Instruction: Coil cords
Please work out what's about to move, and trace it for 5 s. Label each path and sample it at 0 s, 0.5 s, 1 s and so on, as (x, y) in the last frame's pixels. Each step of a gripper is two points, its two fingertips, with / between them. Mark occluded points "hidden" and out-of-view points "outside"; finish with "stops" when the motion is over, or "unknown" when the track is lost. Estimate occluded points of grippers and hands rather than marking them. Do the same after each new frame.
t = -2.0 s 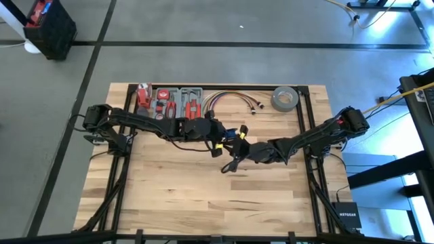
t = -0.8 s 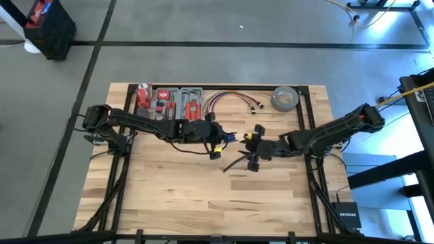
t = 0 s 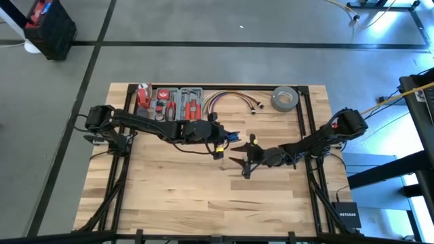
robot's right gripper: (229, 158)/(231, 150) (223, 160)/(225, 152) (223, 160)/(225, 152) (223, 159)/(224, 151) (224, 155)/(224, 153) (233, 142)/(234, 142) (238, 137)/(238, 137) (241, 129)/(241, 129) (239, 135)/(239, 135) (243, 138)/(243, 138) (232, 142)/(232, 142)

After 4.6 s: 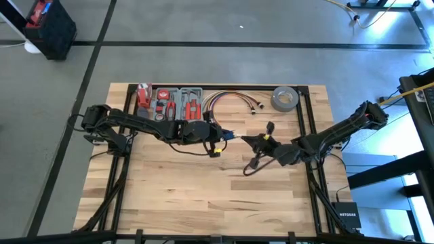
black spool of blue wire: (227, 136) (226, 135) (226, 135) (226, 137) (227, 138) (227, 141) (227, 146) (228, 149) stops
thin blue cord: (229, 136) (228, 136) (227, 136) (226, 138) (221, 146) (219, 151) (219, 153) (219, 156) (219, 157) (215, 159) (212, 161)
robot's left gripper: (229, 131)/(229, 131) (229, 132)/(229, 132) (229, 132)/(229, 132) (229, 132)/(229, 132) (228, 134)/(228, 134) (227, 135)/(227, 135) (226, 139)/(226, 139) (227, 141)/(226, 142) (219, 142)/(218, 148) (228, 147)/(228, 154) (228, 147)/(228, 149)
robot's right gripper: (242, 138)/(242, 138) (232, 140)/(232, 140) (229, 139)/(229, 139) (227, 140)/(227, 137) (238, 147)/(240, 140) (251, 156)/(252, 151) (251, 153)/(252, 149) (251, 155)/(252, 151) (251, 155)/(252, 151) (252, 149)/(254, 145) (250, 141)/(252, 138)

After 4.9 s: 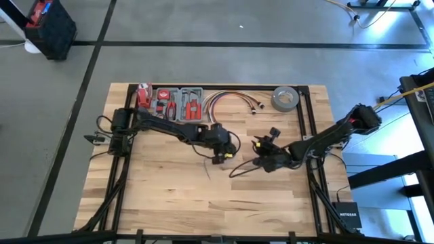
black spool of blue wire: (229, 150) (228, 150) (228, 150) (227, 150) (225, 150) (224, 149) (225, 149) (225, 149) (221, 152) (217, 158) (220, 161)
thin blue cord: (212, 161) (211, 161) (211, 161) (211, 161) (211, 161) (211, 161) (216, 163) (224, 166) (229, 168) (235, 169) (237, 167)
robot's left gripper: (228, 146)/(228, 149) (232, 150)/(231, 150) (227, 150)/(227, 150) (229, 149)/(229, 150) (229, 150)/(229, 150) (226, 148)/(226, 148) (225, 150)/(225, 151) (224, 152)/(224, 152) (218, 152)/(218, 153) (216, 152)/(216, 153) (222, 158)/(222, 158)
robot's right gripper: (251, 141)/(253, 137) (247, 146)/(249, 142) (238, 159)/(239, 155) (229, 160)/(229, 156) (229, 157)/(229, 157) (229, 158)/(229, 158) (236, 162)/(236, 162) (244, 167)/(244, 167) (243, 171)/(243, 171) (248, 173)/(248, 173) (248, 172)/(248, 172)

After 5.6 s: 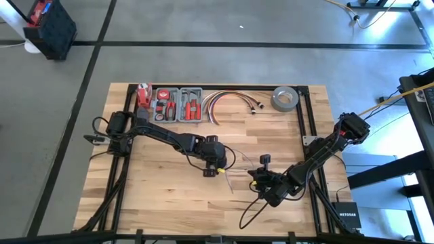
black spool of blue wire: (219, 161) (214, 160) (213, 162) (224, 176) (228, 181) (229, 181) (225, 175) (220, 168) (219, 165) stops
thin blue cord: (237, 168) (244, 171) (251, 179) (264, 185) (260, 193) (257, 200) (255, 198) (253, 195) stops
robot's left gripper: (221, 160)/(220, 160) (215, 158)/(215, 159) (211, 159)/(211, 159) (209, 159)/(209, 160) (208, 159)/(208, 160) (225, 168)/(225, 169) (228, 179)/(228, 180) (220, 164)/(220, 165) (223, 165)/(222, 166) (220, 163)/(220, 164) (220, 163)/(220, 164)
robot's right gripper: (248, 172)/(248, 172) (255, 174)/(255, 174) (270, 182)/(270, 182) (288, 181)/(288, 181) (291, 187)/(291, 187) (274, 175)/(275, 171) (268, 168)/(270, 161) (251, 169)/(253, 162) (233, 170)/(235, 164) (230, 170)/(231, 164) (228, 168)/(229, 163)

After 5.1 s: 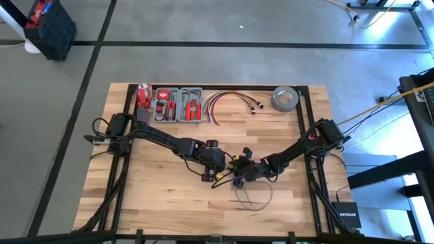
black spool of blue wire: (218, 165) (216, 165) (214, 166) (211, 167) (209, 168) (209, 168) (209, 168) (210, 168) (209, 169) (202, 171) hidden
thin blue cord: (252, 192) (255, 185) (257, 177) (258, 171) (257, 170) (258, 172) (258, 172) (258, 172) (259, 169) (260, 167) (259, 165)
robot's left gripper: (220, 163)/(220, 164) (219, 165)/(219, 165) (215, 167)/(215, 167) (210, 169)/(210, 169) (207, 171)/(207, 172) (207, 171)/(207, 172) (208, 171)/(208, 172) (208, 172)/(208, 173) (207, 174)/(207, 174) (200, 174)/(200, 175) (189, 179)/(189, 180)
robot's right gripper: (227, 168)/(229, 163) (229, 165)/(230, 165) (253, 152)/(253, 152) (272, 143)/(272, 143) (265, 156)/(268, 150) (228, 159)/(229, 150) (219, 155)/(218, 149) (226, 150)/(226, 150) (258, 137)/(258, 137) (272, 130)/(272, 130) (278, 126)/(279, 125)

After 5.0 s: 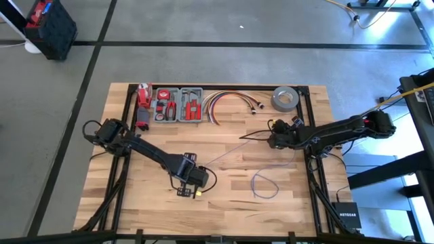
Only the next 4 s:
robot's left gripper: (189, 179)/(189, 180) (194, 176)/(194, 176) (199, 174)/(199, 175) stops
robot's right gripper: (278, 126)/(279, 125) (265, 130)/(269, 126) (249, 134)/(253, 126) (239, 140)/(240, 132) (230, 148)/(231, 139) (229, 148)/(230, 139) (227, 151)/(227, 143) (224, 154)/(224, 145) (211, 160)/(210, 152)

